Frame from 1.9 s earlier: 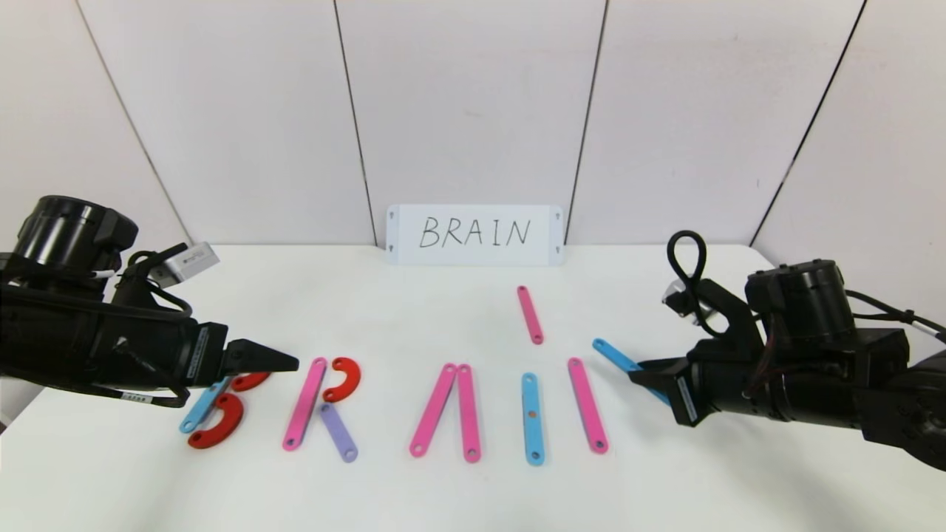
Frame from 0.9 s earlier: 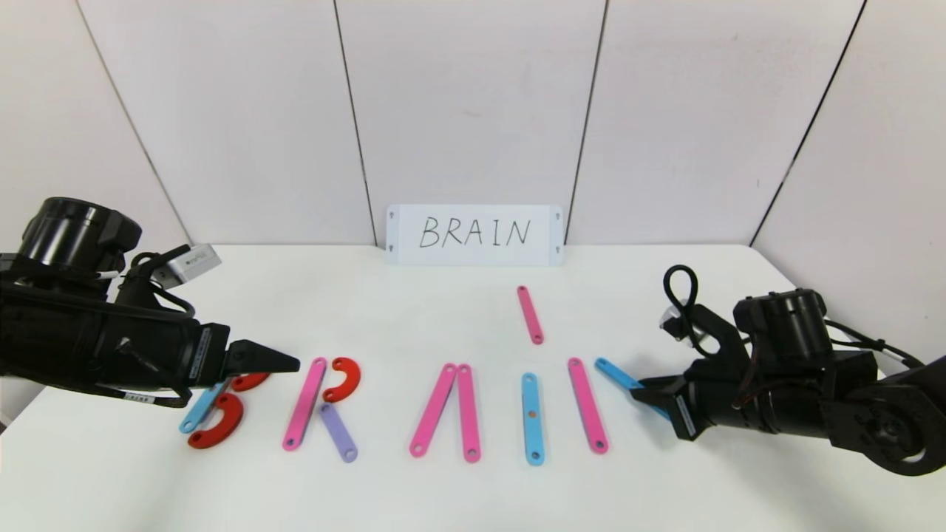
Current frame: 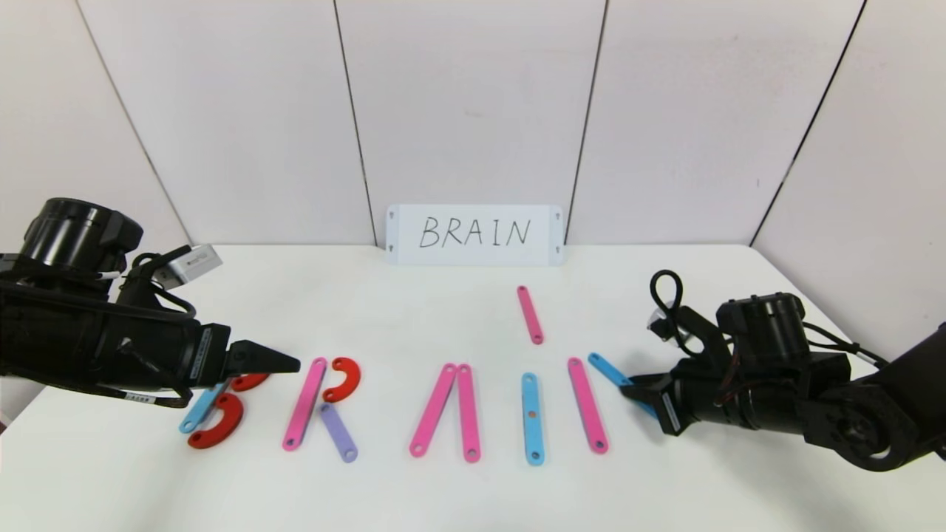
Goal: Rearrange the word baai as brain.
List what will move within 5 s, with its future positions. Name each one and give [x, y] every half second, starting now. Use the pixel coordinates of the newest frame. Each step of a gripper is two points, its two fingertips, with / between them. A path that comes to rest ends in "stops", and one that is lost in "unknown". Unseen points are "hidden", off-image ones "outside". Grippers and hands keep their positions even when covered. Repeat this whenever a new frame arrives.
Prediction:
robot's right gripper: [629, 387]/[635, 383] [628, 390]/[634, 386] [624, 393]/[640, 381] [614, 395]/[656, 366] [609, 360]/[655, 334] [570, 307]/[621, 290] [527, 296]/[580, 281] [511, 307]/[562, 293] [506, 315]/[556, 301] [517, 316]/[543, 309] [528, 315]/[535, 313]

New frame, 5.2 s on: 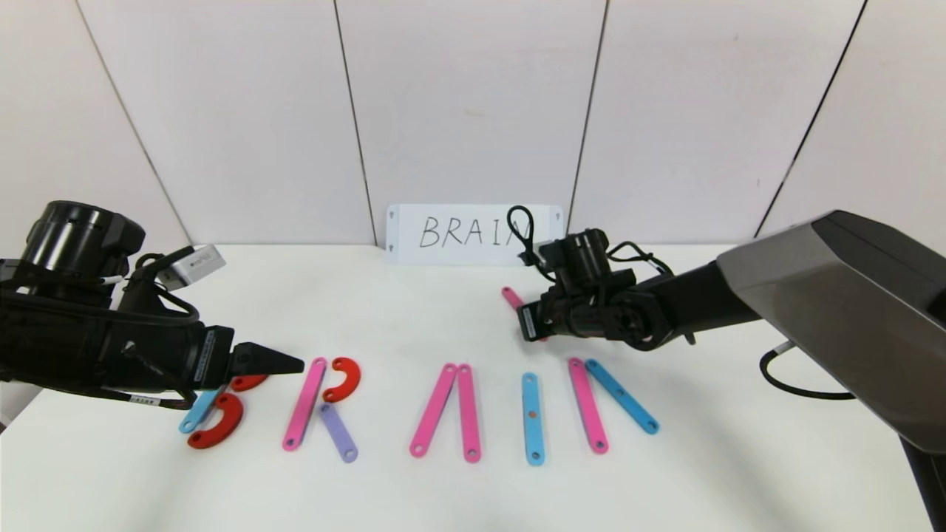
pink stick: [525, 315] [533, 295] [594, 296] [642, 342] [659, 375] [662, 390] [659, 394] [655, 394] stops
robot's right gripper: [529, 314]/[535, 312] [536, 296]/[543, 294] [597, 295]/[605, 294] [648, 340]/[657, 340] [663, 374]/[673, 374] [665, 390]/[674, 391] [661, 395]/[670, 396] [655, 391]/[668, 392] [634, 389]/[690, 393] [631, 363]/[701, 370] [625, 333]/[690, 331]

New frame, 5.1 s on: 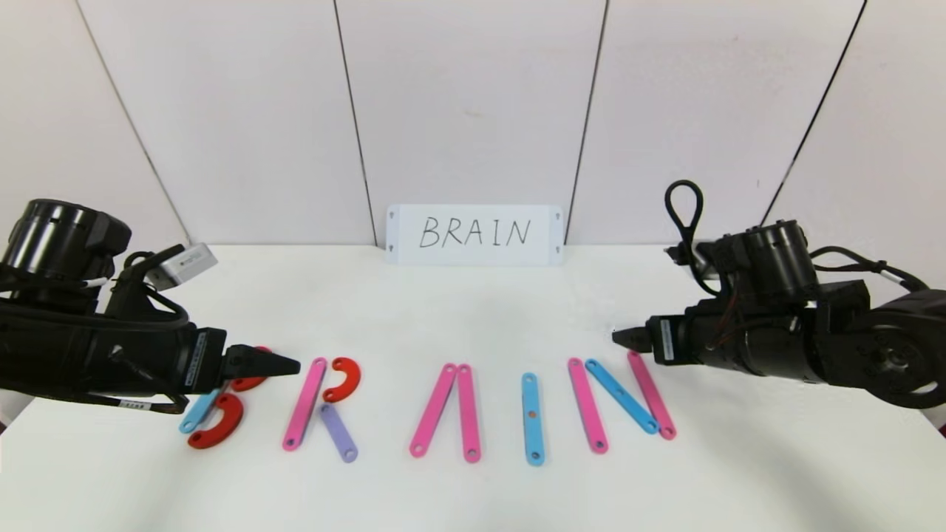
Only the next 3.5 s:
robot's left gripper: [236, 371]/[290, 367] [194, 361]/[252, 366] [72, 426]/[138, 459] outside outside outside outside outside
robot's right gripper: [624, 335]/[689, 332] [659, 330]/[730, 326] [760, 359]/[840, 350] [896, 393]/outside outside outside outside outside

